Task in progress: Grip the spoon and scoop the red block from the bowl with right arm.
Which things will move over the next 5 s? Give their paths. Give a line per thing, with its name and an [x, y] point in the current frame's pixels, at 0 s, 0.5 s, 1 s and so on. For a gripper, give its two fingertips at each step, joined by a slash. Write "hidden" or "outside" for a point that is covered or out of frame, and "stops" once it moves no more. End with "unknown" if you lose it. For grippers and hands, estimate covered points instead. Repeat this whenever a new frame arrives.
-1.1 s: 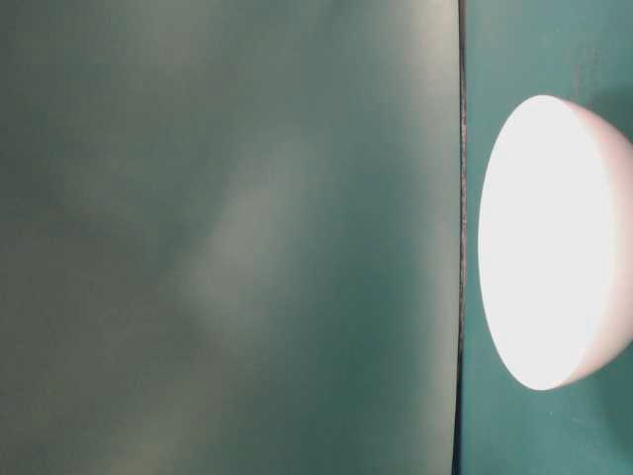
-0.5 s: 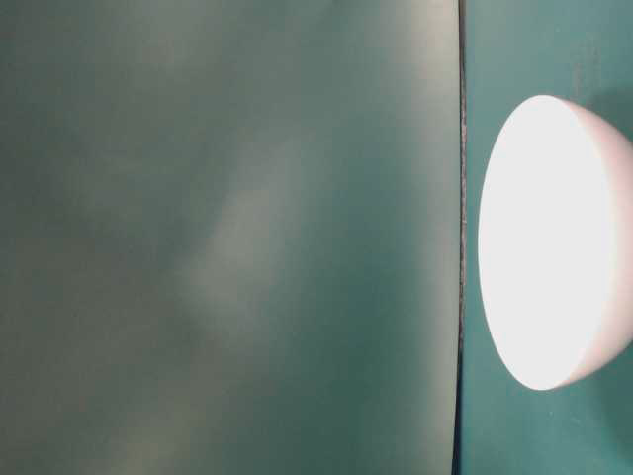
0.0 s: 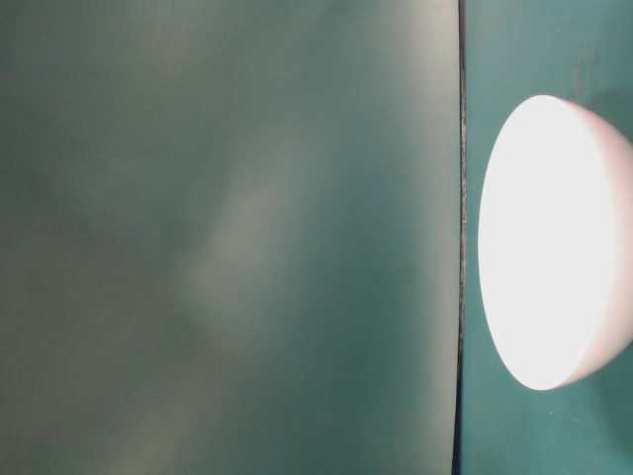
red plastic spoon: hidden hidden hidden hidden hidden hidden hidden [360, 201] [477, 177] [534, 158] [562, 170]
robot's right gripper: outside outside outside outside outside outside outside [223, 88]/[252, 113] [372, 124]/[377, 128] [454, 101]/[443, 114] [497, 122]/[479, 132]

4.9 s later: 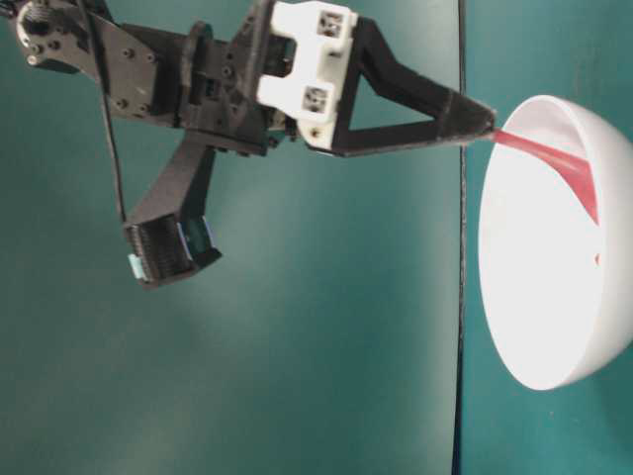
red plastic spoon: [566, 166] [547, 182] [554, 181] [544, 213] [534, 239] [492, 260] [425, 278] [358, 295] [239, 263] [131, 212] [104, 203]
small red block: [607, 260] [588, 278] [595, 281] [583, 316] [573, 338] [527, 356] [452, 373] [376, 390] [243, 349] [124, 285] [95, 275]
robot's right gripper: [492, 117]/[475, 127] [488, 123]/[470, 126] [495, 122]/[476, 126] [487, 157]/[469, 159] [481, 174]/[464, 174] [475, 190]/[461, 187] [458, 194]/[450, 189] [335, 232]/[355, 219] [144, 194]/[194, 189] [27, 110]/[90, 118] [16, 111]/[81, 120]

